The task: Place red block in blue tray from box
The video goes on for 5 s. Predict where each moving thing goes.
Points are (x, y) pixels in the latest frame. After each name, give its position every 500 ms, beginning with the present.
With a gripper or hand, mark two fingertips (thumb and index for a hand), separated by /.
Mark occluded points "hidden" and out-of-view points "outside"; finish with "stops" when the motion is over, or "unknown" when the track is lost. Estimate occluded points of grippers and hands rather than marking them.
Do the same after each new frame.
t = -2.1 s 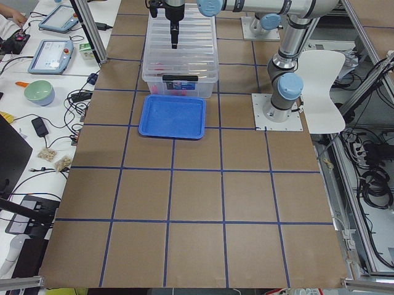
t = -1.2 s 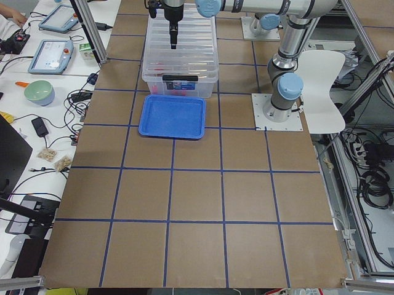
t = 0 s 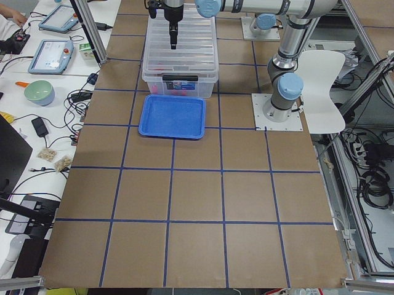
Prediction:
clear plastic box lid: (181, 39) (181, 32) (182, 24) (182, 18) stops
human hand: (22, 25)/(26, 22) (22, 25)/(26, 22) (22, 25)/(26, 22) (22, 25)/(26, 22) (22, 25)/(26, 22) (22, 25)/(26, 22) (22, 25)/(26, 22) (22, 25)/(26, 22) (22, 25)/(26, 22) (20, 22)/(26, 19) (19, 18)/(24, 16)
robot's left gripper: (174, 49)/(174, 36) (174, 49)/(174, 36) (174, 50)/(174, 36) (174, 50)/(174, 37) (174, 50)/(174, 37) (174, 50)/(174, 37) (176, 48)/(175, 36) (176, 62)/(174, 51) (182, 72)/(177, 61) (183, 73)/(178, 62) (183, 76)/(178, 65)
robot's right gripper: (180, 7)/outside (179, 3)/outside outside outside outside outside outside outside outside outside outside

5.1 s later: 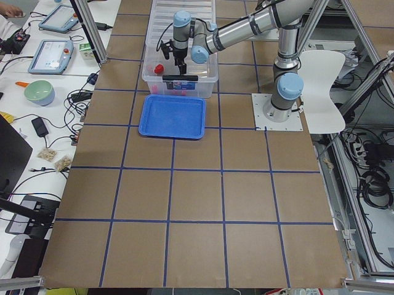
red block: hidden hidden hidden hidden hidden hidden hidden hidden hidden (176, 54) (176, 85)
robot's left gripper: (182, 77)/(177, 66) (180, 78)/(176, 67) (179, 80)/(175, 69) (178, 83)/(175, 72) (178, 86)/(174, 75) (177, 88)/(174, 79) (176, 86)/(174, 82) (174, 84)/(173, 80) (175, 73)/(173, 68) (176, 58)/(174, 53) (172, 88)/(171, 82)

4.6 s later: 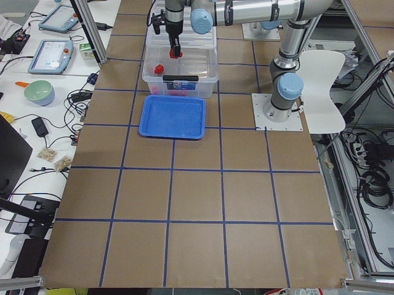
red block: (176, 54) (176, 90) (177, 104) (178, 116) stops
robot's left gripper: (175, 59)/(173, 54) (173, 92)/(172, 86) (177, 113)/(177, 107) (175, 118)/(175, 107) (171, 97)/(172, 81) (177, 62)/(178, 50) (179, 53)/(179, 40) stops

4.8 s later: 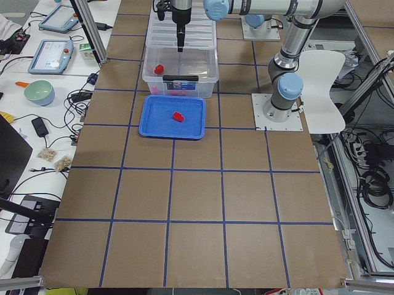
clear plastic box lid: (182, 15) (182, 21) (182, 26) (181, 32) (181, 39) stops
robot's right gripper: outside outside outside (184, 4)/outside (183, 7)/outside (182, 7)/outside outside outside outside stops

